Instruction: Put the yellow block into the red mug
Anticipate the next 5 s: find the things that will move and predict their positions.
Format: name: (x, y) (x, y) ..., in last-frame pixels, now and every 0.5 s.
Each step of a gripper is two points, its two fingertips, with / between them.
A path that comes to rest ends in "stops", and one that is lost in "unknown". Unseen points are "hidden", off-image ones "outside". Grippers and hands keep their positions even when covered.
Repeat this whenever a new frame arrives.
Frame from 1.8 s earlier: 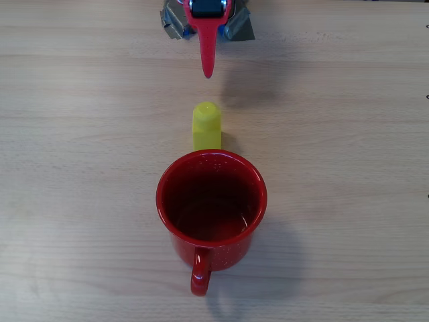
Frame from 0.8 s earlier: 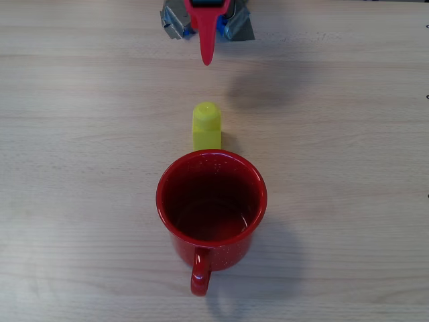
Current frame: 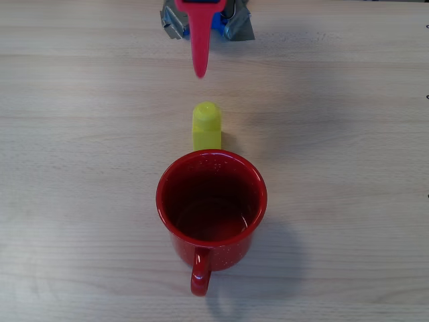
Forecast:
yellow block: (207, 129) (207, 129) (207, 129) (207, 129) (207, 129) (207, 127) (204, 119) (206, 70) (208, 35) (210, 72) (212, 142)
red and blue gripper: (200, 76)/(200, 76) (200, 108)/(202, 95) (197, 134)/(201, 107) (192, 148)/(200, 114) (196, 152)/(203, 118) (205, 150)/(208, 122) (206, 142)/(207, 125) (209, 95)/(209, 85) (212, 63)/(211, 58) (214, 105)/(213, 96) (215, 172)/(215, 153)

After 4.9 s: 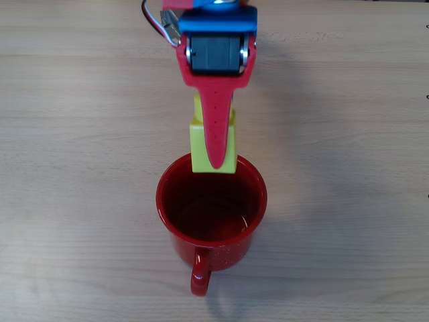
yellow block: (214, 135) (207, 170) (200, 205) (204, 217) (200, 216) stops
red and blue gripper: (217, 167)/(215, 151) (207, 194)/(213, 163) (197, 220)/(212, 176) (188, 235)/(211, 177) (187, 224)/(211, 171) (187, 160)/(208, 135) (190, 79)/(201, 74) (199, 26)/(205, 27) (205, 31)/(207, 34) (208, 64)/(208, 65) (207, 75)/(208, 76)

